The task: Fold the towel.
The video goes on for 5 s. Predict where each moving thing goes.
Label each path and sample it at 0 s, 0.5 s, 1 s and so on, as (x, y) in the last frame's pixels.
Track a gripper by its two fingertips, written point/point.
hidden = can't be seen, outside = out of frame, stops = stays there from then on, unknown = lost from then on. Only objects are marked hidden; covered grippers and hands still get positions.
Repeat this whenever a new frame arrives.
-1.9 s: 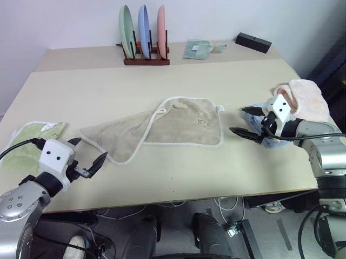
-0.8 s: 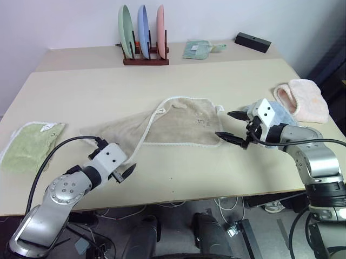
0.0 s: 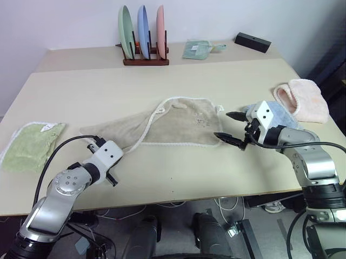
beige towel: (157, 127) (155, 132) (149, 138) (157, 140) (165, 142) (172, 143) (173, 141) (172, 123) (154, 70) (157, 135) (156, 138)
left gripper: (119, 155)/(122, 157) (96, 163)/(99, 165) (90, 179)/(92, 180) (94, 169)/(97, 171) (98, 159)/(101, 161) (102, 152)/(105, 154) (103, 148)/(106, 150) (94, 116)/(97, 118) (69, 68)/(71, 70) (73, 152)/(75, 154) (82, 136)/(83, 138)
right gripper: (225, 114)/(214, 133) (216, 98)/(204, 118) (208, 101)/(194, 110) (214, 105)/(201, 115) (221, 110)/(209, 120) (224, 112)/(214, 122) (220, 115)/(213, 122) (224, 99)/(223, 100) (222, 63)/(220, 65) (230, 131)/(228, 135) (222, 117)/(220, 120)

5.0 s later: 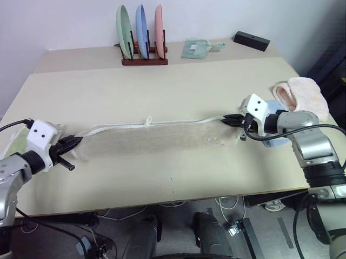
beige towel: (156, 138) (156, 136) (157, 136) (157, 136) (157, 136) (157, 136) (164, 135) (172, 136) (171, 137) (168, 138) (168, 138)
left gripper: (82, 136)/(83, 138) (86, 131)/(88, 132) (82, 125)/(92, 129) (78, 118)/(94, 123) (129, 127)/(142, 138) (155, 132)/(167, 146) (155, 133)/(166, 147) (153, 131)/(165, 144) (151, 130)/(163, 143) (148, 133)/(161, 145) (145, 137)/(158, 148)
right gripper: (222, 117)/(220, 120) (219, 115)/(217, 118) (224, 111)/(218, 120) (237, 107)/(224, 122) (240, 133)/(227, 140) (228, 140)/(219, 137) (229, 134)/(225, 131) (225, 125)/(223, 126) (200, 133)/(198, 135) (191, 136)/(189, 139) (201, 122)/(200, 125)

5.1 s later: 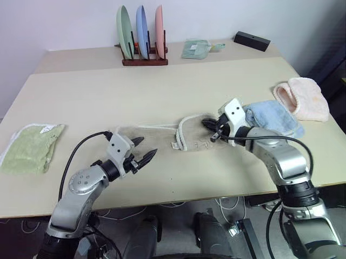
beige towel: (168, 138) (168, 138) (168, 138) (160, 134) (152, 129) (134, 130) (141, 133) (142, 134) stops
left gripper: (144, 138)/(157, 149) (135, 146)/(150, 155) (117, 161)/(134, 151) (107, 140)/(116, 135) (96, 119)/(98, 119) (107, 116)/(112, 118) (152, 132)/(160, 138) (124, 117)/(128, 119) (124, 130)/(127, 131) (116, 130)/(124, 130) (98, 124)/(115, 122)
right gripper: (203, 119)/(202, 122) (196, 128)/(194, 130) (192, 101)/(183, 127) (191, 107)/(182, 133) (190, 113)/(182, 139) (192, 119)/(183, 145) (192, 120)/(184, 146) (175, 117)/(173, 125) (158, 134)/(156, 137) (161, 133)/(157, 141) (173, 122)/(163, 139)

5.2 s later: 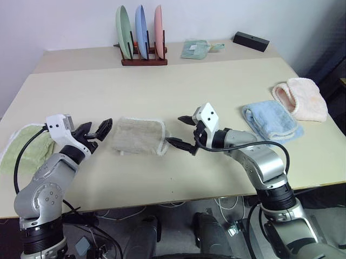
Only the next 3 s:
beige towel: (141, 136) (140, 136) (168, 112) (240, 87) (285, 108) (287, 111) (288, 112)
left gripper: (91, 122)/(111, 119) (88, 119)/(111, 122) (99, 120)/(123, 126) (121, 120)/(142, 127) (142, 121)/(160, 131) (134, 122)/(153, 132) (111, 120)/(132, 129)
right gripper: (177, 118)/(165, 139) (164, 133)/(152, 137) (183, 117)/(179, 115) (251, 97)/(249, 93) (294, 118)/(291, 113) (289, 111)/(279, 112) (270, 93)/(247, 110)

